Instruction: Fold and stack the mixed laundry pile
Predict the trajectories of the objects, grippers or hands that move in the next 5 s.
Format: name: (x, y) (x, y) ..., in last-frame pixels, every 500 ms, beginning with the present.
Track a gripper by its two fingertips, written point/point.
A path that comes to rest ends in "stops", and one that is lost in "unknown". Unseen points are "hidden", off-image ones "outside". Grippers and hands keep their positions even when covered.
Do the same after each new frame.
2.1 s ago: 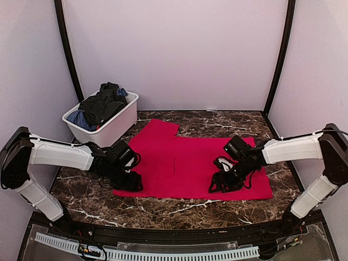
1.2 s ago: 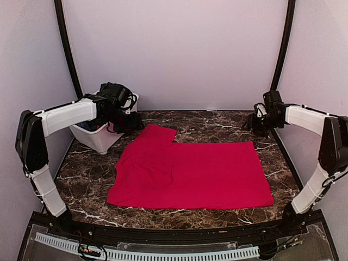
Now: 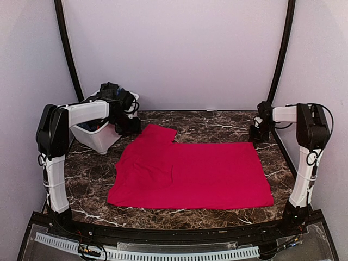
robot's left gripper: (130, 134)/(141, 133) (131, 134)/(142, 133) (131, 135)/(142, 134) (131, 133)/(142, 133) (130, 134)/(141, 133) (131, 137)/(140, 136) (138, 135)/(142, 135) (143, 135)/(143, 135) (141, 132)/(141, 132) (134, 128)/(134, 128) (130, 130)/(131, 130)
robot's right gripper: (249, 141)/(253, 142) (247, 140)/(250, 141) (248, 138)/(255, 140) (250, 141)/(254, 142) (249, 142)/(251, 142) (249, 142)/(250, 142) (249, 142)/(250, 142) (248, 141)/(249, 141) (250, 136)/(250, 136) (253, 139)/(253, 139) (258, 137)/(258, 137)

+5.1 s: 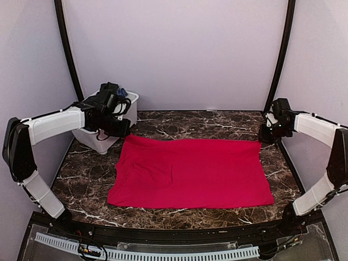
red t-shirt: (190, 174) (190, 182) (190, 183) (190, 183) (190, 183) (190, 182) (190, 177) (190, 172) stops
robot's left gripper: (130, 133)/(130, 133) (124, 155)/(124, 155) (123, 165)/(123, 165) (120, 174)/(121, 174) (121, 159)/(128, 159) (133, 170)/(139, 170) (132, 160)/(138, 159) (117, 148)/(127, 146) (119, 151)/(128, 149) stops
robot's right gripper: (259, 140)/(259, 140) (262, 154)/(263, 154) (262, 167)/(262, 167) (264, 166)/(267, 167) (256, 149)/(265, 153) (238, 164)/(244, 165) (236, 152)/(241, 153) (242, 163)/(250, 163) (212, 126)/(219, 127) (163, 137)/(170, 137) (155, 148)/(160, 148)

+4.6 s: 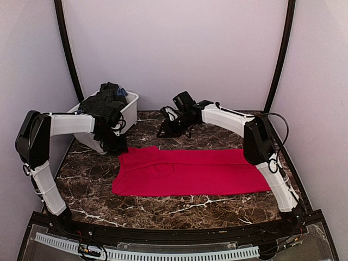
robot's left gripper: (120, 153)/(128, 151) (120, 154)/(127, 153) (120, 155)/(127, 154) (124, 154)/(124, 153) (122, 155)/(122, 155) (128, 171)/(128, 171) (127, 180)/(127, 180) (125, 180)/(130, 182) (135, 164)/(140, 165) (140, 178)/(144, 180) (144, 190)/(148, 194)
robot's right gripper: (159, 137)/(164, 137) (154, 147)/(159, 148) (154, 148)/(154, 148) (154, 148)/(154, 148) (155, 149)/(155, 149) (162, 164)/(162, 164) (166, 177)/(166, 177) (167, 179)/(172, 178) (192, 156)/(198, 155) (223, 161)/(230, 162) (225, 160)/(232, 161)

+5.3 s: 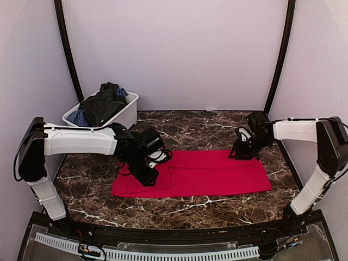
red t-shirt: (190, 173) (190, 173) (193, 173) (204, 165) (204, 165) (203, 166) (199, 168) (197, 170) (194, 169) (185, 166) (181, 165)
robot's left gripper: (149, 180)/(153, 184) (148, 162)/(155, 164) (147, 160)/(156, 161) (167, 135)/(174, 136) (156, 136)/(163, 136) (157, 149)/(158, 149) (161, 131)/(162, 131) (158, 125)/(159, 125) (167, 148)/(167, 148) (160, 132)/(160, 132) (156, 138)/(159, 138)
robot's right gripper: (229, 156)/(236, 158) (236, 164)/(241, 164) (238, 170)/(244, 172) (229, 166)/(235, 168) (232, 164)/(236, 164) (230, 175)/(230, 175) (199, 191)/(199, 191) (214, 168)/(214, 168) (209, 194)/(209, 194) (165, 184)/(166, 184) (192, 182)/(193, 181)

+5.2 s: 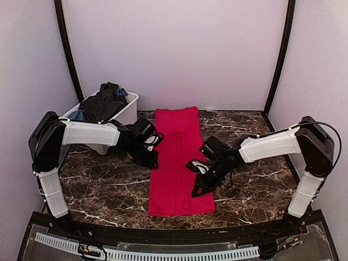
red t-shirt: (179, 164) (178, 164) (178, 164) (178, 164) (178, 164) (178, 165) (178, 161) (178, 150) (178, 145) stops
robot's left gripper: (154, 166)/(157, 166) (152, 168)/(156, 169) (139, 201)/(146, 202) (140, 210)/(146, 210) (150, 213)/(154, 213) (154, 220)/(154, 220) (160, 199)/(160, 199) (161, 163)/(161, 163) (158, 141)/(158, 141) (157, 139)/(161, 139) (151, 130)/(159, 129)
robot's right gripper: (192, 196)/(194, 196) (187, 196)/(192, 195) (210, 209)/(215, 209) (211, 211)/(216, 211) (206, 210)/(209, 210) (206, 215)/(206, 215) (201, 191)/(201, 191) (198, 157)/(198, 157) (193, 140)/(193, 140) (192, 135)/(197, 136) (199, 127)/(205, 129)

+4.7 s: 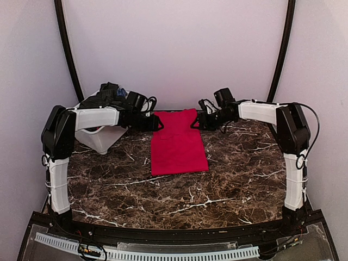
red t-shirt: (178, 144) (178, 144) (178, 145) (182, 153) (182, 153) (182, 155) (182, 159) (182, 159) (182, 151) (181, 145) (185, 173)
robot's left gripper: (155, 128)/(163, 127) (155, 152)/(163, 151) (158, 168)/(164, 168) (149, 176)/(156, 176) (143, 190)/(149, 189) (152, 187)/(156, 187) (155, 189)/(155, 189) (155, 180)/(155, 179) (156, 147)/(156, 147) (160, 144)/(160, 144) (160, 171)/(161, 171)
robot's right gripper: (192, 127)/(199, 128) (198, 145)/(203, 147) (199, 168)/(201, 168) (210, 178)/(213, 178) (210, 186)/(214, 187) (208, 184)/(211, 185) (210, 187)/(210, 187) (210, 176)/(210, 176) (206, 145)/(206, 145) (200, 144)/(200, 144) (205, 168)/(205, 168)

